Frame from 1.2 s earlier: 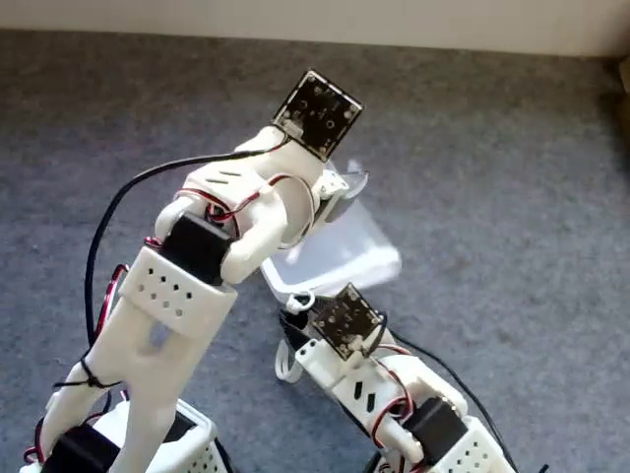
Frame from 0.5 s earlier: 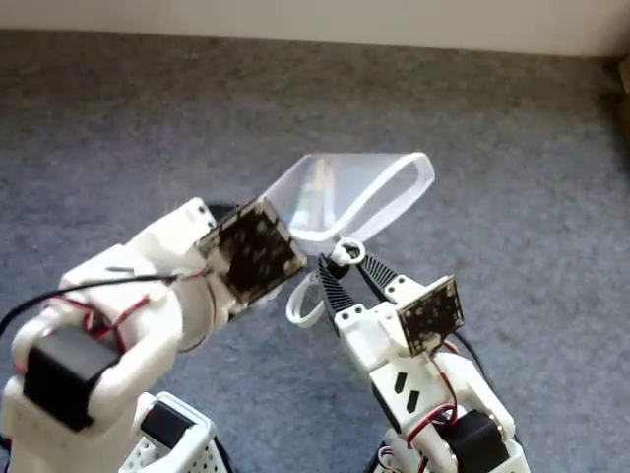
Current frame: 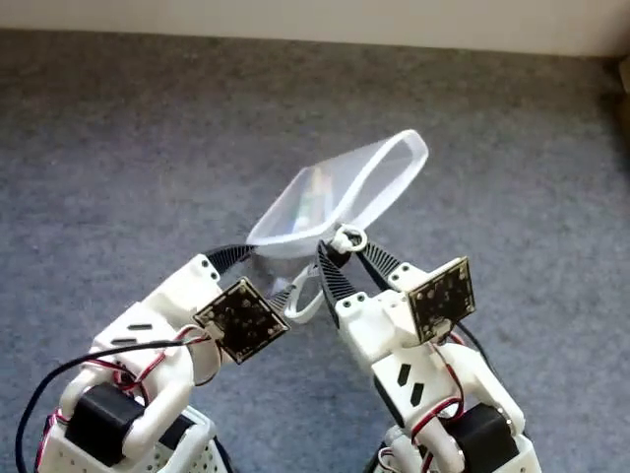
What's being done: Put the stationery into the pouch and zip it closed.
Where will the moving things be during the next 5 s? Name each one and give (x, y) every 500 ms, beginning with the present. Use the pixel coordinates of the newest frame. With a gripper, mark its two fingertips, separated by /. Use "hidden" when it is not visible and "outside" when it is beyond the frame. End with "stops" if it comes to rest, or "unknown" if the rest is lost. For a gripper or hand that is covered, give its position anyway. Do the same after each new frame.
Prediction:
translucent zipper pouch with stationery: (337, 198) (339, 205) (339, 212) (337, 218) (335, 225) (326, 231) (316, 237) (309, 241) (311, 243) (311, 241) (297, 226)
left gripper: (256, 246)/(313, 264) (257, 233)/(305, 261) (266, 228)/(303, 259) (287, 234)/(310, 259) (307, 240)/(317, 259) (298, 245)/(309, 260) (290, 250)/(301, 261) (281, 255)/(293, 262) (277, 258)/(290, 264) (277, 253)/(292, 261) (246, 227)/(275, 238)
right gripper: (321, 240)/(346, 235) (323, 255)/(346, 246) (319, 267)/(342, 255) (308, 274)/(330, 261) (296, 282)/(319, 267) (315, 255)/(338, 241) (334, 228)/(358, 216) (360, 201)/(385, 189) (408, 182)/(431, 173) (429, 198)/(449, 192) (434, 232)/(456, 229)

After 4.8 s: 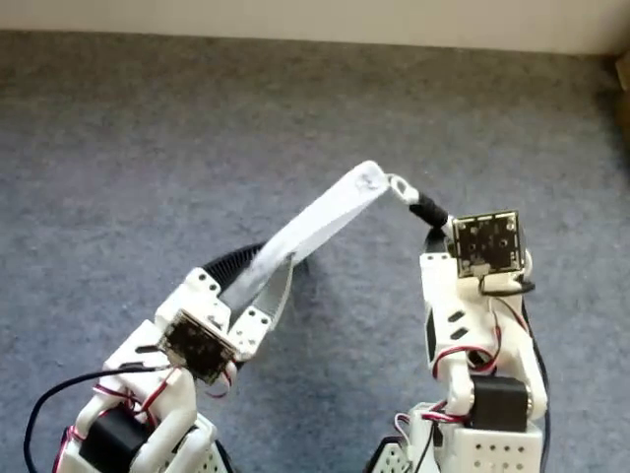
translucent zipper pouch with stationery: (304, 235) (286, 213) (270, 268) (290, 320) (307, 327) stops
left gripper: (274, 242)/(292, 254) (205, 205)/(249, 213) (153, 197)/(212, 203) (139, 221)/(199, 228) (147, 248)/(199, 253) (160, 271)/(198, 273) (173, 295)/(197, 293) (165, 308)/(180, 307) (160, 314)/(172, 314) (160, 321)/(172, 321) (160, 321)/(172, 321)
right gripper: (435, 223)/(455, 218) (433, 245)/(459, 247) (416, 273)/(485, 281) (403, 286)/(499, 300) (406, 295)/(488, 309) (415, 309)/(473, 318) (423, 323)/(458, 326) (425, 341)/(443, 343) stops

